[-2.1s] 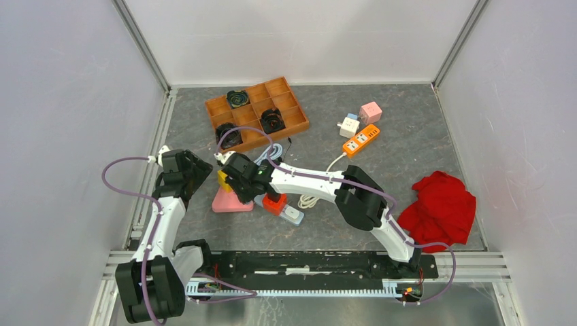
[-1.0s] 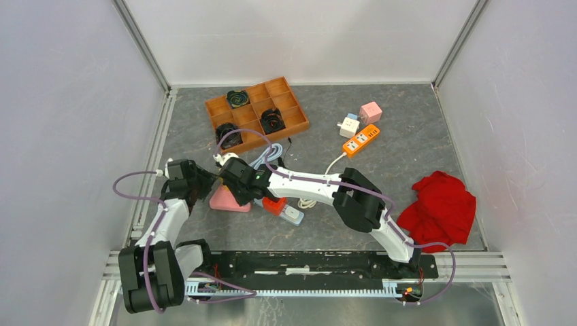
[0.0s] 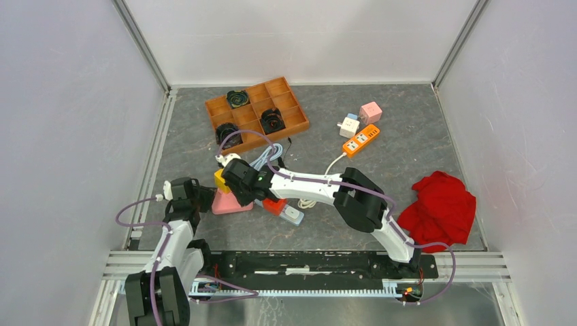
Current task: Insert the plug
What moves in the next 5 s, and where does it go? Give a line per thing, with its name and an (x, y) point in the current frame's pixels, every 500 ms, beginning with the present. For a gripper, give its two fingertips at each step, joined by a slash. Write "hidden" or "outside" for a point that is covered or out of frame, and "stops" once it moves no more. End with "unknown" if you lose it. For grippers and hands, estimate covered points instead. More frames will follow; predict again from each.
robot's left gripper: (214, 195)/(216, 189) (214, 197)/(216, 188) (213, 197)/(216, 188) (213, 198)/(216, 188) (213, 198)/(216, 188) (213, 198)/(216, 189) (213, 198)/(215, 189) (210, 198)/(213, 188) (206, 194)/(210, 183) (192, 165)/(206, 151) (226, 155)/(244, 147)
robot's right gripper: (240, 201)/(243, 199) (236, 201)/(244, 194) (238, 190)/(247, 183) (241, 195)/(247, 191) (240, 197)/(244, 194) (240, 198)/(243, 195) (240, 198)/(243, 195) (240, 198)/(243, 196) (240, 200)/(245, 195) (228, 181)/(247, 163) (305, 147)/(328, 137)

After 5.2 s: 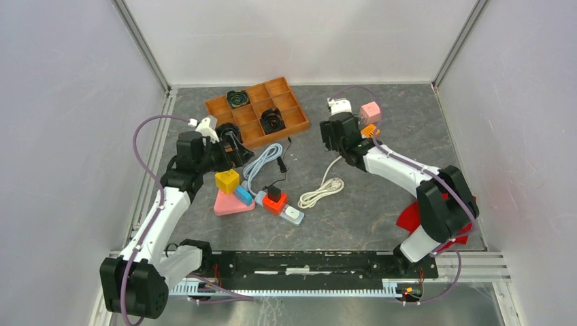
white cube adapter: hidden hidden hidden hidden (341, 125) (328, 130) (309, 136) (303, 142) (299, 148) (297, 147) (297, 144)
robot's left gripper: (233, 158)/(252, 153) (225, 159)/(246, 154) (225, 159)/(245, 154) (225, 159)/(246, 155) (231, 157)/(250, 153) (249, 139)/(262, 135) (266, 133)/(279, 142) (276, 134)/(288, 159) (288, 134)/(297, 161) (291, 137)/(300, 161) (295, 141)/(302, 155)
robot's right gripper: (328, 139)/(347, 135) (335, 127)/(357, 125) (340, 128)/(360, 127) (340, 127)/(355, 127) (340, 132)/(355, 130) (318, 142)/(330, 132) (307, 140)/(319, 131) (304, 148)/(315, 141) (302, 153)/(311, 148) (299, 151)/(309, 147) (299, 147)/(311, 142)

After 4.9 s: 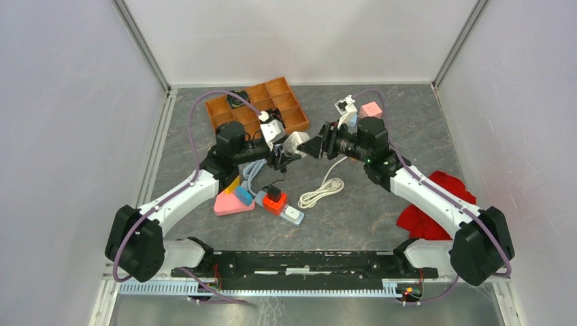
white cube adapter: (297, 144) (301, 134) (301, 124) (299, 129) (304, 127) (313, 123) (344, 110) (369, 134) stops
robot's left gripper: (295, 140)/(301, 155) (293, 135)/(299, 141) (302, 127)/(296, 126) (300, 134)/(292, 133) (298, 140)/(289, 139) (291, 128)/(294, 130) (256, 141)/(277, 146) (242, 147)/(265, 155) stops
robot's right gripper: (299, 147)/(309, 144) (316, 151)/(334, 130) (313, 156)/(329, 126) (297, 152)/(312, 120) (295, 148)/(304, 127) (311, 134)/(323, 117) (342, 117)/(356, 106) (368, 136)/(380, 129) (366, 137)/(378, 129) (365, 136)/(376, 128) (367, 140)/(377, 132)

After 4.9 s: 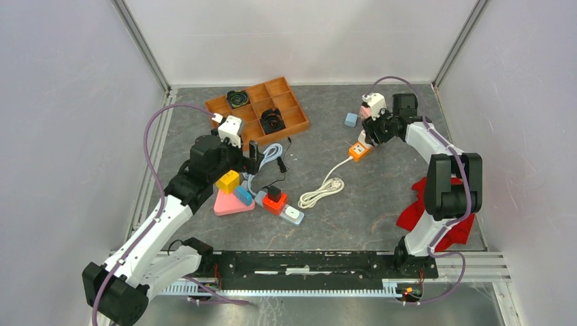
small light blue charger: (351, 119) (351, 119) (351, 119) (351, 119) (351, 119) (351, 119) (351, 119) (351, 119) (348, 120) (336, 128) (324, 136)
robot's left gripper: (239, 146)/(263, 154) (239, 146)/(263, 154) (239, 146)/(263, 154) (237, 145)/(261, 153) (234, 144)/(259, 151) (223, 146)/(249, 147) (222, 145)/(248, 146) stops
robot's right gripper: (367, 141)/(377, 132) (367, 140)/(378, 132) (367, 139)/(377, 131) (366, 138)/(377, 129) (363, 144)/(381, 132) (368, 109)/(391, 100) (364, 112)/(383, 103) (351, 115)/(370, 110) (345, 116)/(364, 117) (342, 116)/(360, 118) (347, 121)/(357, 121)

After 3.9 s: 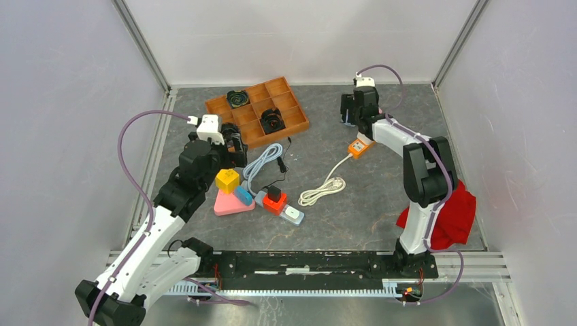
small light blue charger: (351, 119) (338, 127) (326, 135) (314, 143) (302, 151) (289, 158) (282, 162) (283, 158) (283, 155) stops
robot's left gripper: (219, 143)/(246, 144) (221, 144)/(247, 145) (219, 144)/(245, 144) (222, 143)/(247, 145) (239, 146)/(259, 145) (263, 150)/(278, 149) (276, 157)/(283, 157) (282, 157)/(285, 157) (278, 146)/(281, 148) stops
robot's right gripper: (345, 114)/(364, 114) (343, 114)/(360, 117) (346, 121)/(359, 122) (341, 125)/(351, 123) (313, 140)/(319, 131) (288, 164)/(291, 151) (281, 171)/(283, 157) (283, 181)/(289, 153) (291, 171)/(300, 150) (289, 162)/(292, 153) (289, 158)/(290, 151)

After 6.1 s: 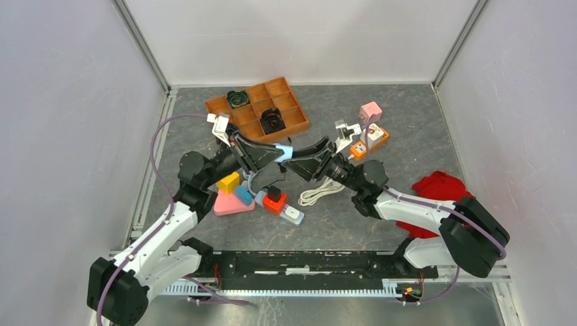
small light blue charger: (284, 153) (282, 153) (280, 153) (263, 144) (248, 145) (237, 162) (238, 165) (238, 168) stops
yellow cube adapter: (227, 179) (227, 179) (227, 179) (227, 179) (227, 179) (227, 179) (229, 179) (231, 178) (234, 182) (234, 184) (237, 188)
bright blue plug: (243, 195) (243, 195) (243, 195) (243, 195) (243, 195) (244, 195) (245, 195) (246, 195) (243, 201) (245, 203) (251, 207)
robot's left gripper: (281, 147)/(283, 149) (280, 148)/(281, 150) (265, 142)/(278, 142) (215, 146)/(232, 134) (209, 169)/(221, 157) (214, 171)/(221, 165) (216, 172)/(220, 169) (222, 168)/(224, 167) (222, 175)/(230, 166) (224, 178)/(229, 170) (229, 181)/(232, 175)
robot's right gripper: (282, 161)/(284, 155) (284, 157)/(285, 154) (281, 155)/(284, 152) (268, 136)/(273, 131) (243, 146)/(248, 141) (236, 162)/(240, 157) (234, 170)/(238, 165) (237, 169)/(242, 165) (237, 168)/(242, 164) (237, 169)/(242, 166) (240, 172)/(245, 168)

